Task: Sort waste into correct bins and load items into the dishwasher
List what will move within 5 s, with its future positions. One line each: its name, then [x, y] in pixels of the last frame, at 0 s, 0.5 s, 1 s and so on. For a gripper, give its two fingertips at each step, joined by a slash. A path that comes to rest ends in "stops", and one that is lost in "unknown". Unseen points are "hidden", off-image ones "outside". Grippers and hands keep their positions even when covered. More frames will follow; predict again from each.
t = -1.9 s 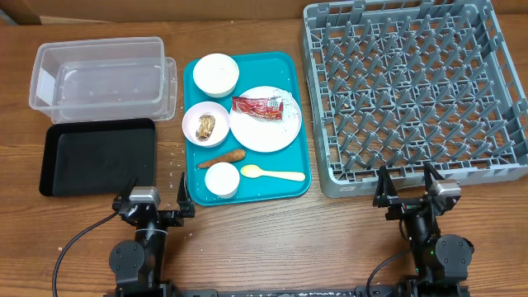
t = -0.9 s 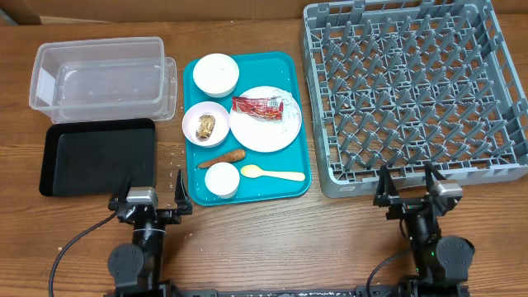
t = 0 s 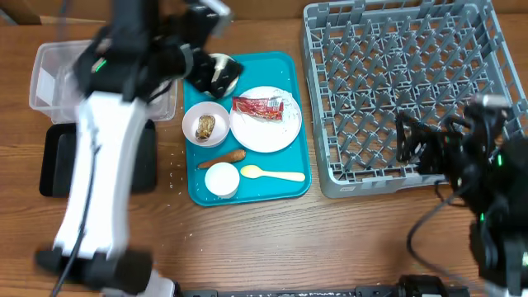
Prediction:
red snack wrapper: [257, 107] [257, 107] hidden hidden hidden [112, 87] stops
crumpled white napkin: [274, 110] [274, 110] [276, 113] [242, 107] [183, 94] [136, 83] stops
pink bowl: [206, 124] [206, 124] [206, 124] [206, 124] [206, 124] [206, 124] [206, 124] [206, 123] [199, 120] [156, 123] [113, 127]
brown food scrap: [205, 126] hidden hidden hidden hidden [205, 126] [205, 126] [206, 126] [200, 123] [153, 125] [106, 127]
robot's left gripper: [208, 41]/[245, 69] [260, 98]/[282, 121] [266, 117]/[269, 120] [252, 73]/[253, 73] [104, 67]/[111, 66] [115, 53]/[155, 49] [217, 90]/[254, 94] [228, 116]/[240, 116] [232, 119]/[233, 119] [231, 105]/[231, 105] [143, 91]/[143, 91]
robot's right gripper: [397, 114]/[444, 115] [377, 115]/[418, 121] [376, 117]/[416, 124] [376, 116]/[416, 123] [376, 116]/[416, 123] [376, 115]/[416, 122] [376, 117]/[416, 124] [374, 119]/[413, 127] stops

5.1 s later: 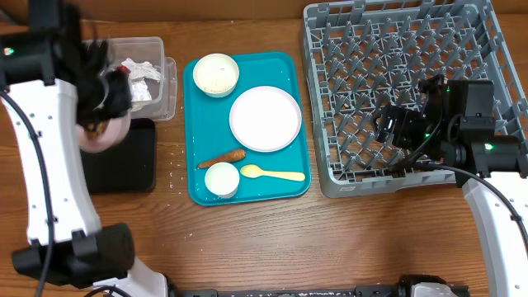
pink bowl: [104, 128] [94, 135] [101, 116] [204, 81] [253, 97] [260, 110] stops
brown food scrap: [97, 127] hidden [102, 167] stops
white bowl: [216, 75] [216, 75] [216, 75] [216, 75] [216, 75] [216, 75] [216, 75] [197, 88] [149, 121] [111, 144] [111, 133]
white rice: [217, 82] [217, 82] [217, 82] [217, 82] [217, 82] hidden hidden hidden hidden [107, 160] [120, 166]
robot's left gripper: [128, 113]/[128, 113] [111, 133]/[111, 133] [87, 135]/[87, 135] [220, 77]/[220, 77] [269, 123]/[272, 126] [214, 53]/[249, 67] [234, 74]/[247, 77] [237, 79]/[237, 79] [165, 76]/[165, 76] [124, 138]/[124, 138] [101, 121]/[101, 121]

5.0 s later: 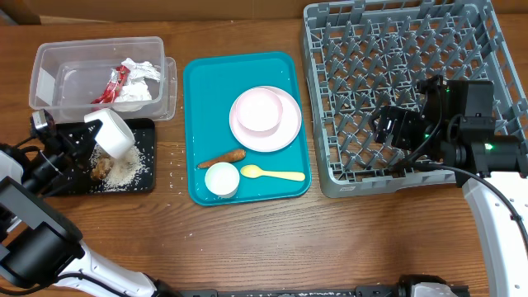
white bowl: [111, 133] [112, 134] [120, 97] [191, 83] [205, 93] stops
carrot: [223, 158] [223, 158] [223, 158] [223, 158] [223, 158] [223, 158] [223, 158] [223, 158] [222, 158] [200, 147] [155, 141]
robot's left gripper: [101, 121]/[101, 121] [100, 120]/[100, 120] [120, 83]/[120, 83] [224, 79]/[224, 79] [223, 99]/[223, 99] [201, 88]/[232, 95] [189, 122]/[219, 127] [208, 138]/[228, 150] [222, 153]/[231, 162] [217, 135]/[220, 136] [134, 134]/[137, 133]

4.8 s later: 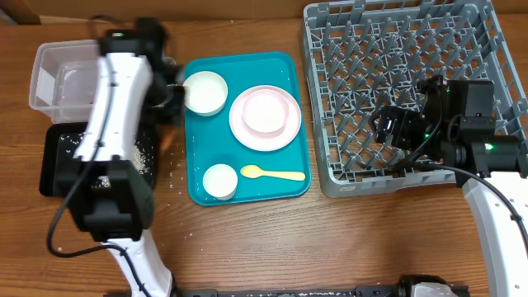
pink bowl: [265, 111] [265, 111] [265, 111] [265, 111] [265, 111] [265, 111] [265, 111] [265, 111] [264, 113] [259, 117] [279, 52]
carrot: [167, 132] [135, 153] [137, 156] [138, 158] hidden [138, 158] stops
robot's left gripper: [169, 125]/[172, 124] [132, 147]/[136, 146] [114, 158]/[140, 146] [143, 85]/[175, 86] [228, 90]/[251, 103] [245, 115]/[254, 118] [236, 135]/[242, 136] [172, 92]/[185, 90] [145, 93]/[159, 89] [142, 93]/[160, 88] [137, 94]/[160, 87]
robot's right gripper: [370, 121]/[408, 128] [370, 120]/[408, 128] [370, 120]/[408, 128] [370, 121]/[408, 128] [370, 121]/[408, 128] [370, 121]/[408, 129] [363, 94]/[393, 99] [278, 96]/[303, 102] [276, 120]/[289, 126] [282, 118]/[283, 118] [313, 52]/[313, 52]

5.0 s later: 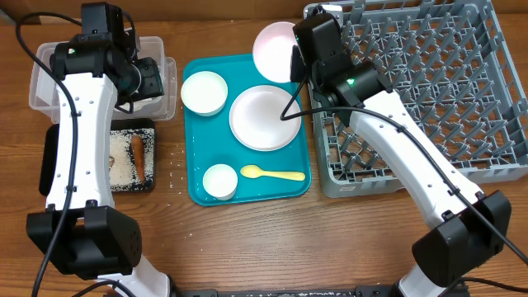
pink bowl: [279, 52] [355, 17] [369, 10] [351, 19] [342, 32] [336, 48] [332, 59] stops
robot's left gripper: [137, 94]/[160, 87] [137, 91]/[159, 85] [137, 90]/[159, 83] [137, 89]/[159, 83] [136, 88]/[159, 81] [133, 86]/[157, 79] [100, 96]/[124, 85] [100, 100]/[125, 90] stops
robot's right gripper: [313, 52]/[313, 52] outside [376, 7]/[377, 7] [356, 19]/[356, 19] [332, 32]/[336, 30] [322, 25]/[334, 23] [249, 88]/[267, 76] [225, 72]/[237, 72] [216, 91]/[230, 91] [220, 98]/[225, 98] [224, 99]/[226, 99]

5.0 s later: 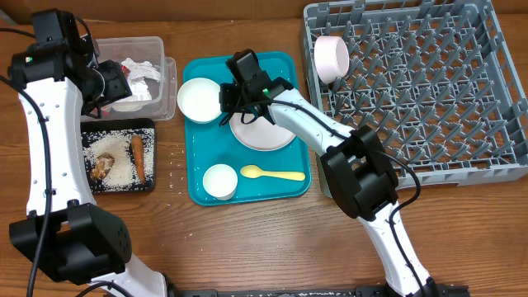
white bowl: [200, 100] [202, 103] [236, 65] [354, 49] [376, 58] [371, 70] [369, 78] [356, 85] [343, 102] [338, 110] [337, 109]
robot's left gripper: [102, 101]/[127, 90] [102, 101]/[127, 89] [94, 104]/[135, 86] [94, 103]/[135, 85] [94, 103]/[135, 85] [94, 103]/[135, 85] [94, 103]/[135, 85] [94, 103]/[135, 85] [94, 103]/[135, 85] [94, 103]/[135, 85] [90, 86]/[130, 68]
robot's right gripper: [224, 99]/[226, 99] [226, 100]/[226, 100] [256, 66]/[256, 66] [401, 74]/[401, 74] [391, 92]/[391, 92] [375, 84]/[375, 84] [382, 86]/[382, 86] [357, 92]/[357, 92] [325, 100]/[348, 93] [260, 118]/[289, 105] [243, 148]/[271, 139]

